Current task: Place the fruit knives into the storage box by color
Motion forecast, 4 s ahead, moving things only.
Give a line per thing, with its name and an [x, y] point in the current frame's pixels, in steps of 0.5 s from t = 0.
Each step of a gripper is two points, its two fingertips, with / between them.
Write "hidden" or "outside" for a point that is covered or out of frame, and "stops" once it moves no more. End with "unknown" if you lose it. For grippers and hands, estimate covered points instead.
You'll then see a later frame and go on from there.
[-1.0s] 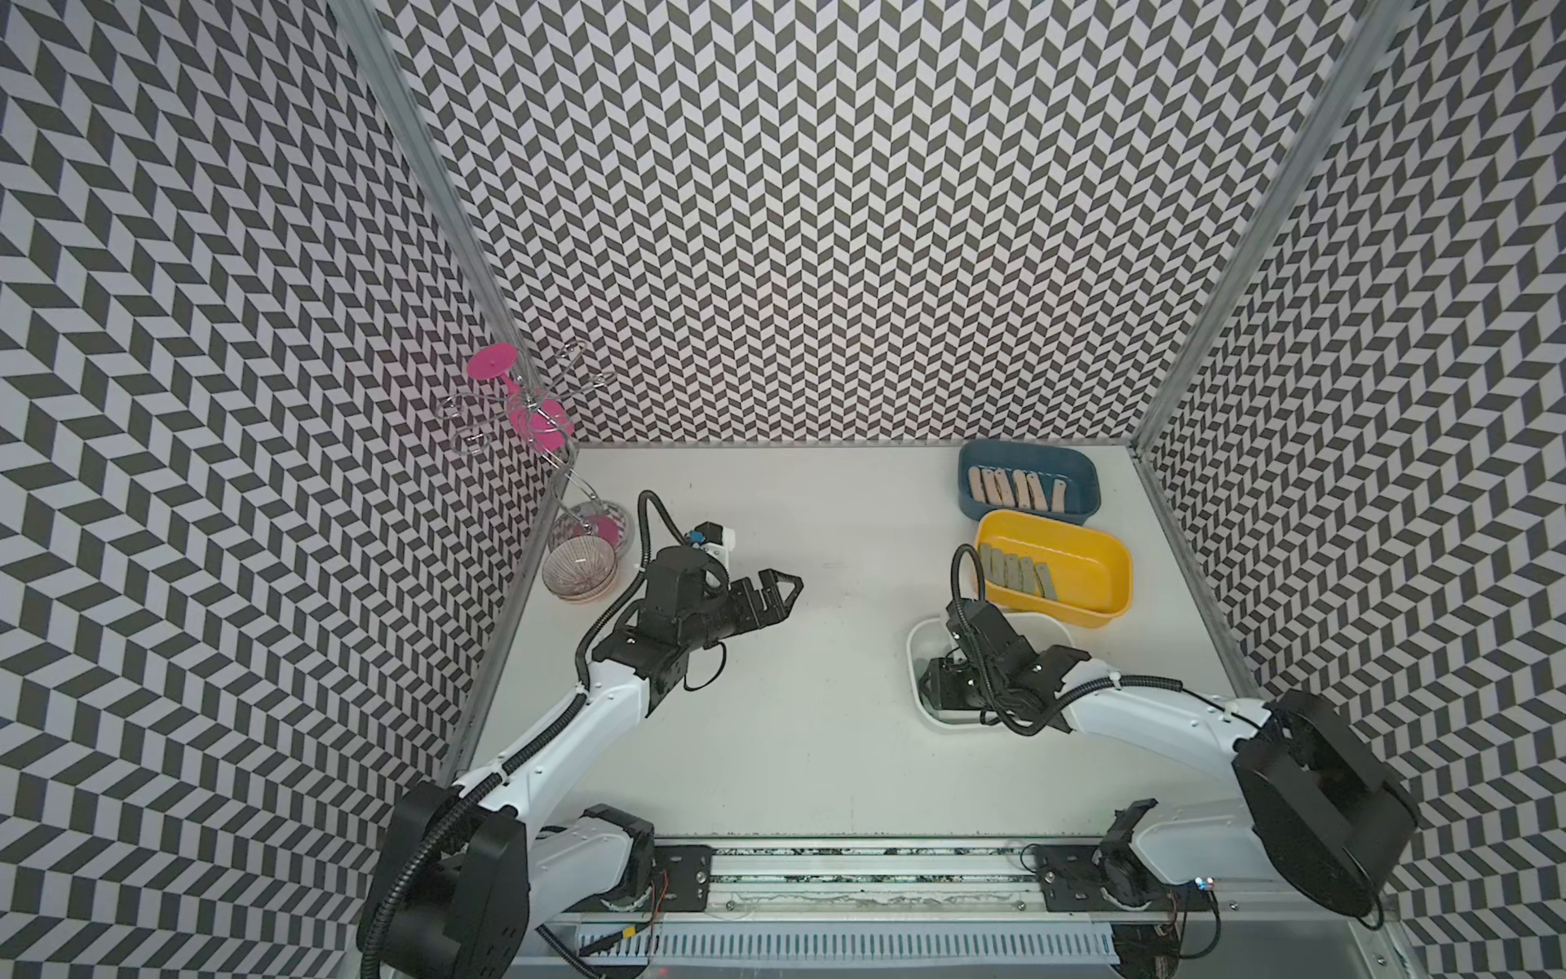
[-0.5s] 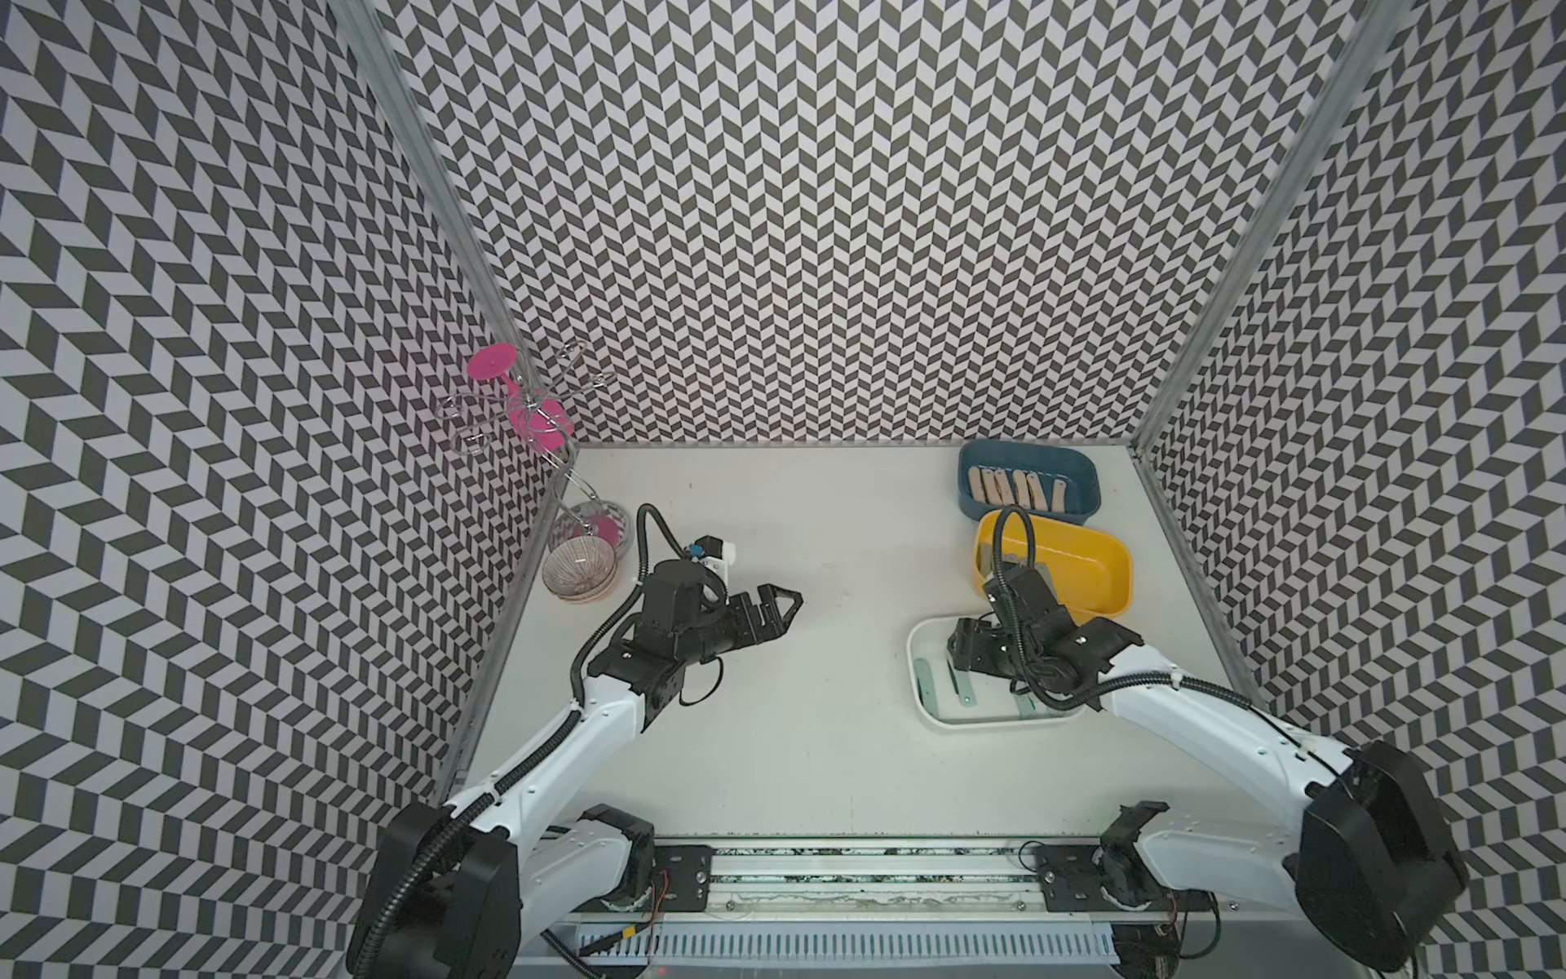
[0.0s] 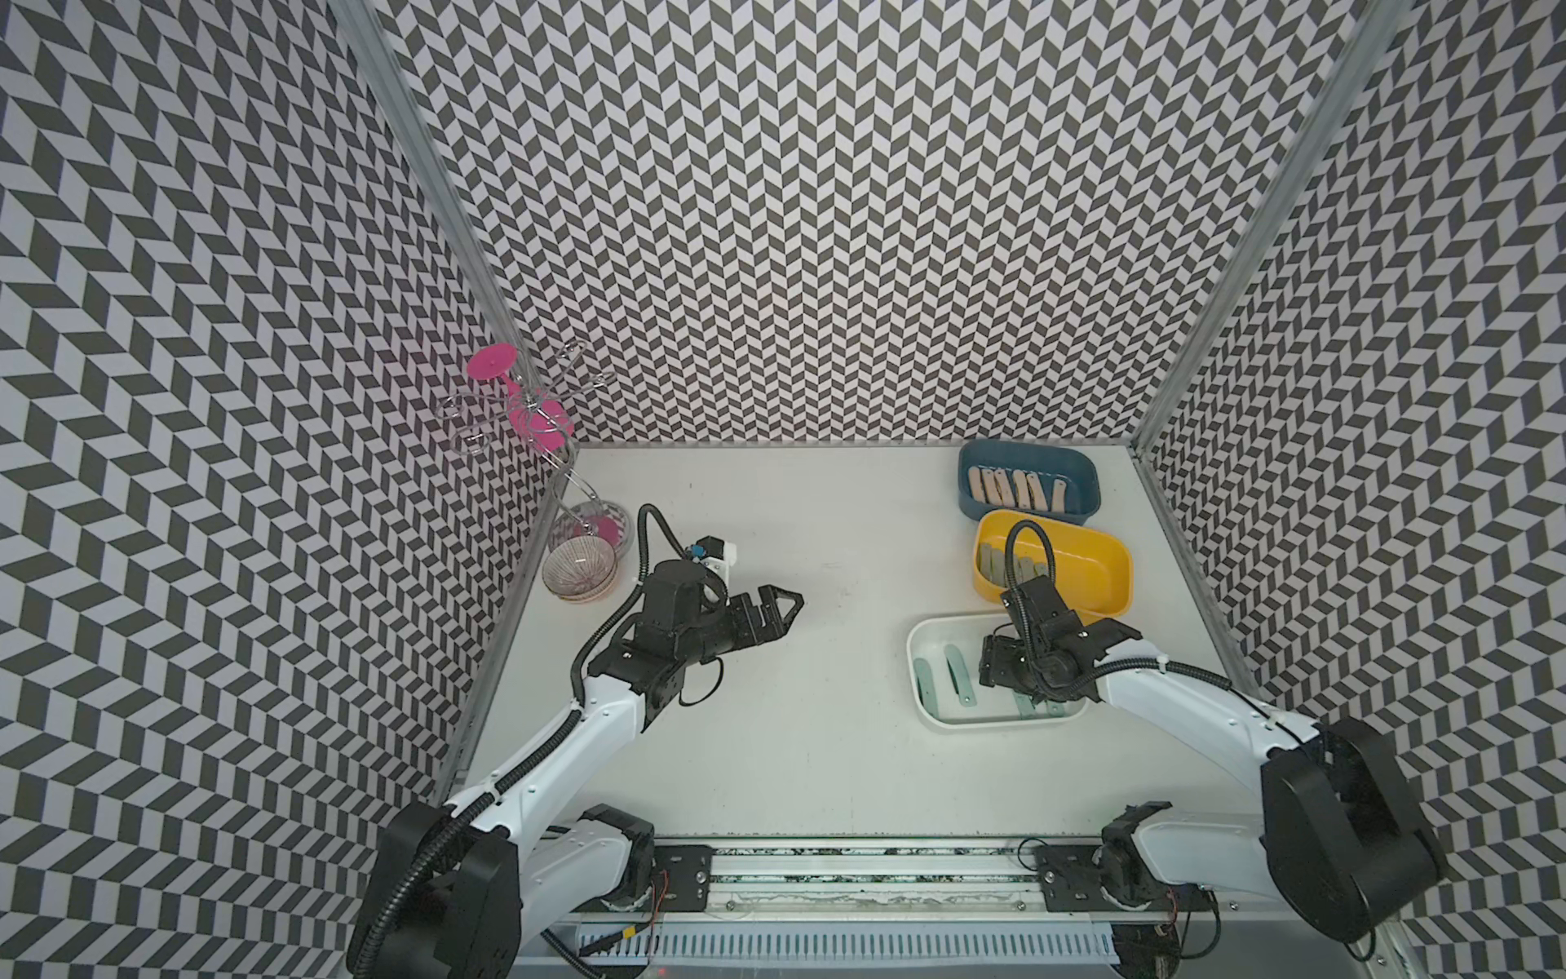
robot's left gripper: [758, 614]/[802, 600] [758, 619]/[802, 605] [749, 614]/[796, 601] [626, 576]/[689, 559] [616, 587]/[678, 578] [628, 567]/[689, 564] stops
robot's right gripper: [980, 667]/[1024, 676] [974, 673]/[1017, 680] [969, 625]/[1027, 636] [1058, 541]/[1123, 567] [1055, 570]/[1118, 587] [1048, 558]/[1111, 567] [1036, 576]/[1099, 578] [1050, 559]/[1115, 569] [1052, 559]/[1116, 570]

